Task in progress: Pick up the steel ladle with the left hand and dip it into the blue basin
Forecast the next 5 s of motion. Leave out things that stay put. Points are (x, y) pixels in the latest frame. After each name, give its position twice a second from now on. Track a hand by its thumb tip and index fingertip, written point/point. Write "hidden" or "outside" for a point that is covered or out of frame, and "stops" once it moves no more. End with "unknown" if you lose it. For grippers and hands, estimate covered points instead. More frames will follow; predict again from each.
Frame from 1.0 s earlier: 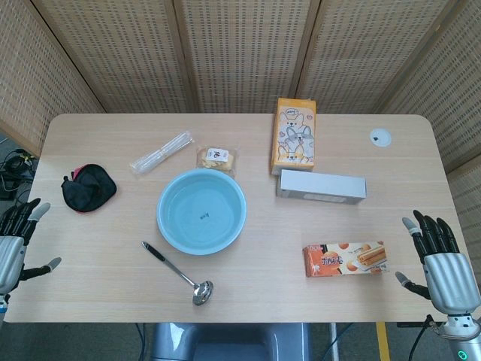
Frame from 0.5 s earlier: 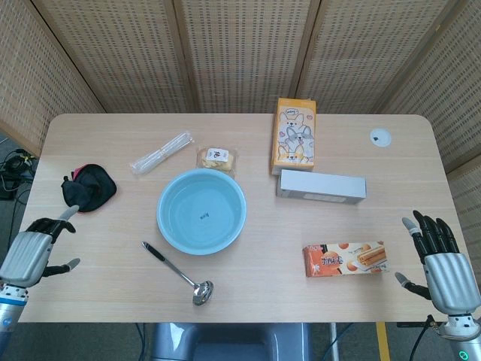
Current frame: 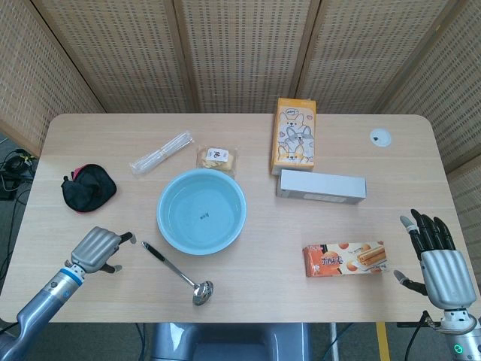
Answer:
steel ladle with black handle: (182, 275) (182, 275) (182, 275) (182, 275) (182, 275) (176, 275) (170, 266) (170, 250) (181, 224) (184, 210) (185, 205)
left robot hand: (121, 267)/(135, 241) (149, 261)/(160, 245) (155, 262)/(165, 250) (161, 262)/(170, 253) (163, 262)/(170, 253) (160, 260)/(167, 252) (151, 251)/(158, 243) (148, 233)/(154, 225) (158, 209)/(163, 201) (163, 198)/(168, 190) (168, 195)/(172, 187)
right robot hand: (395, 271)/(401, 217) (395, 273)/(401, 218) (397, 272)/(404, 217) (397, 272)/(404, 217) (397, 272)/(405, 216) (398, 272)/(406, 216) (398, 272)/(407, 217) (399, 272)/(408, 216) (402, 269)/(412, 213) (406, 266)/(419, 211) (408, 265)/(422, 208)

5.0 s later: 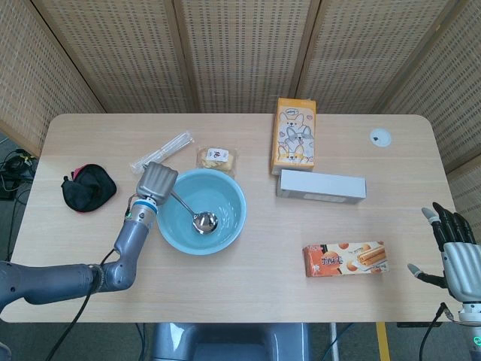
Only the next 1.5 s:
left robot hand: (168, 195)/(172, 187) (174, 199)/(178, 191) (175, 196)/(180, 188) (173, 187)/(178, 178)

